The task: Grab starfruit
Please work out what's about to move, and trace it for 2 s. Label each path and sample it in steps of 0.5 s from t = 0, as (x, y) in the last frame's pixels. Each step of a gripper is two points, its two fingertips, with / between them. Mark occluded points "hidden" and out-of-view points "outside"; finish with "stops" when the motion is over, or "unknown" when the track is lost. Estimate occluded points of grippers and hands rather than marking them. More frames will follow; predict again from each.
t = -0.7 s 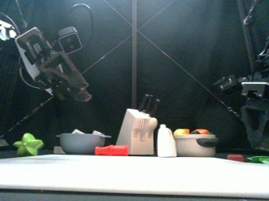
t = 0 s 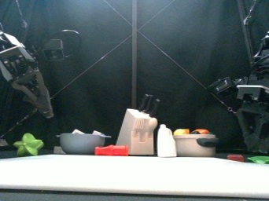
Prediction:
left gripper: (48, 118)/(52, 116) (29, 118)/(37, 112) (25, 130)/(38, 126) (17, 137)/(40, 131) (11, 143)/(40, 137)
right gripper: (252, 151)/(261, 152) (247, 156)/(257, 155) (242, 152)/(252, 152) (234, 148)/(243, 148) (231, 147)/(240, 148)

